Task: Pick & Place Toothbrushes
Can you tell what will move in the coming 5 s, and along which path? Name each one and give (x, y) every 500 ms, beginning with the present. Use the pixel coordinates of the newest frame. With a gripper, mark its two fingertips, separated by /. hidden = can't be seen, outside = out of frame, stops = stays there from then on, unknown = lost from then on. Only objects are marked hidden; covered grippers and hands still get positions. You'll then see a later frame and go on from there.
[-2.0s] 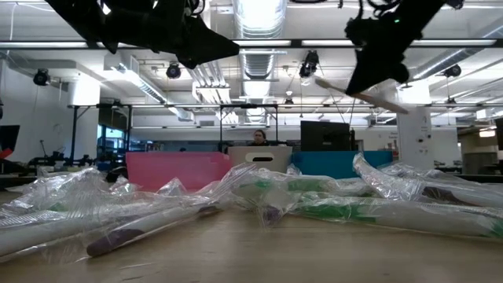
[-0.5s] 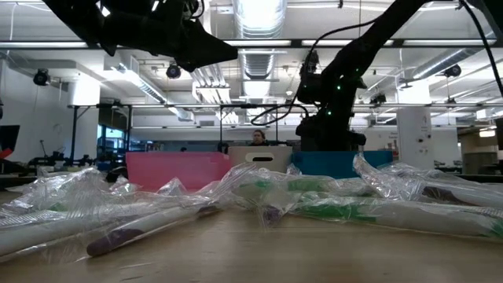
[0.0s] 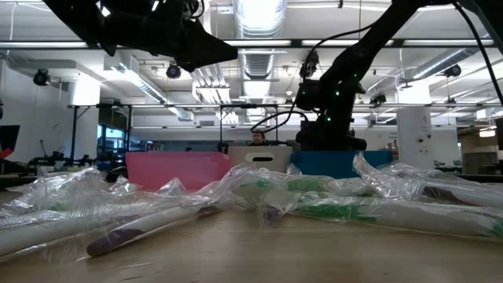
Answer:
wrapped green toothbrush: (303, 186) (303, 186) (303, 186) (303, 186) (303, 186) (303, 186) (303, 186) (303, 186) (295, 179) (277, 131) (269, 65)
robot's right gripper: (325, 176)/(327, 176) (323, 175)/(331, 175) (316, 148)/(325, 149) (303, 102)/(307, 105) (297, 59)/(297, 62) (302, 23)/(297, 26) (308, 59)/(293, 63) (323, 141)/(301, 138) (332, 193)/(317, 189) (327, 144)/(325, 144) (295, 58)/(294, 58)

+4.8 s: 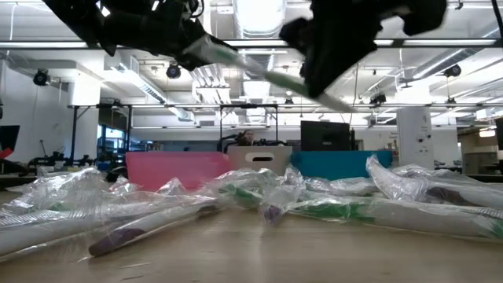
wrapped green toothbrush: (271, 77) (267, 46) (262, 26) (259, 52) (259, 95) (259, 132) (258, 150) (259, 158) hidden hidden hidden
robot's right gripper: (312, 93)/(310, 93) (278, 22)/(278, 22) (267, 34)/(267, 34) (263, 60)/(264, 60) (263, 108)/(264, 108) (260, 137)/(261, 137) (262, 155)/(263, 155) (267, 158)/(268, 158) (269, 160)/(270, 160) (264, 157)/(271, 161) (248, 135)/(256, 141)

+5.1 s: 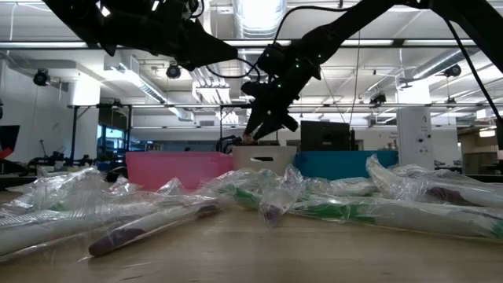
robot's right gripper: (246, 133)/(253, 138) (251, 147)/(257, 149) (252, 166)/(256, 167) (253, 159)/(254, 159) (259, 137)/(259, 137) (262, 138)/(262, 138) (262, 159)/(262, 159) (262, 164)/(262, 164) (258, 159)/(258, 159) (258, 155)/(259, 155) (265, 162)/(265, 162)

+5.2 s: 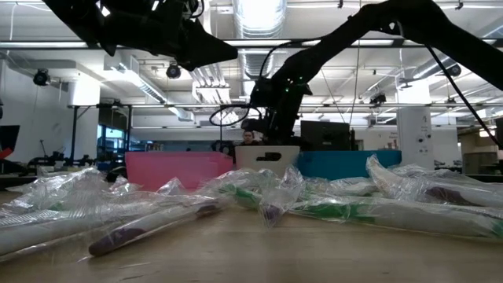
robot's left gripper: (236, 55)/(236, 52) (237, 55)/(237, 52) (233, 69)/(233, 65) (224, 91)/(225, 89) (195, 126)/(198, 126) (163, 141)/(168, 142) (121, 143)/(128, 145) (136, 156)/(143, 157) (154, 167)/(160, 168) (147, 147)/(153, 147) (163, 113)/(168, 111)
robot's right gripper: (268, 167)/(268, 167) (264, 163)/(267, 164) (264, 117)/(270, 122) (323, 77)/(323, 77) (368, 117)/(368, 117) (393, 153)/(394, 153) (384, 165)/(384, 165) (380, 163)/(380, 163) (370, 162)/(370, 162) (365, 153)/(365, 153) (349, 118)/(349, 118)

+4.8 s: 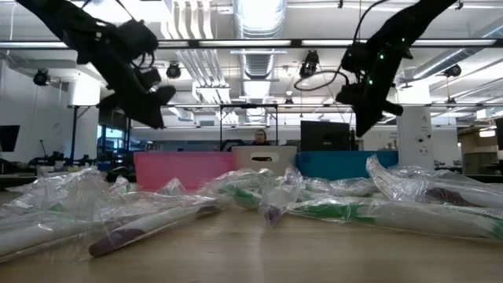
wrapped purple toothbrush: (83, 224) (83, 224) (83, 224) (83, 224) (83, 224) (83, 224) (83, 220) (86, 202) (90, 184) (121, 86) (195, 51)
wrapped purple toothbrush: (153, 224) (153, 224) (153, 224) (153, 224) (153, 224) (153, 224) (160, 224) (194, 223) (228, 223) (235, 222) (235, 222)
wrapped purple toothbrush: (278, 200) (278, 200) (278, 200) (278, 200) (278, 200) (278, 200) (281, 200) (294, 198) (306, 197) stops
robot's left gripper: (156, 127)/(162, 127) (171, 92)/(175, 88) (171, 70)/(171, 65) (145, 55)/(142, 47) (154, 77)/(149, 61) (163, 122)/(166, 106) (155, 181)/(160, 178) (156, 204)/(160, 205) (156, 188)/(156, 188) (196, 55)/(196, 55) (216, 41)/(216, 41)
robot's right gripper: (357, 136)/(357, 136) (341, 89)/(341, 89) (343, 71)/(343, 71) (343, 71)/(343, 71) (343, 72)/(343, 72) (343, 74)/(343, 74) (345, 77)/(345, 77) (345, 79)/(345, 79) (346, 80)/(346, 80) stops

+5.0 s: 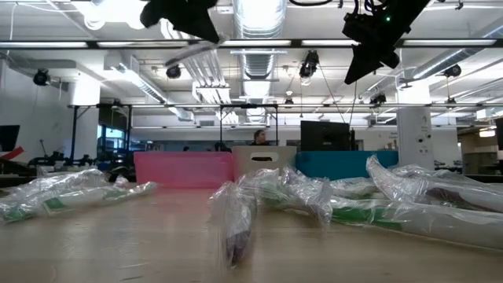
wrapped purple toothbrush: (195, 51) (204, 79) (200, 100) (189, 129) (182, 146) hidden hidden hidden hidden hidden hidden
robot's left gripper: (216, 41)/(216, 41) (214, 80)/(214, 80) (209, 111)/(209, 111) (198, 147)/(198, 147) (180, 161)/(180, 161) (171, 164)/(173, 164) (169, 159)/(176, 159) (175, 138)/(182, 137) (184, 103)/(190, 100) (195, 72)/(200, 68) (194, 59)/(198, 56)

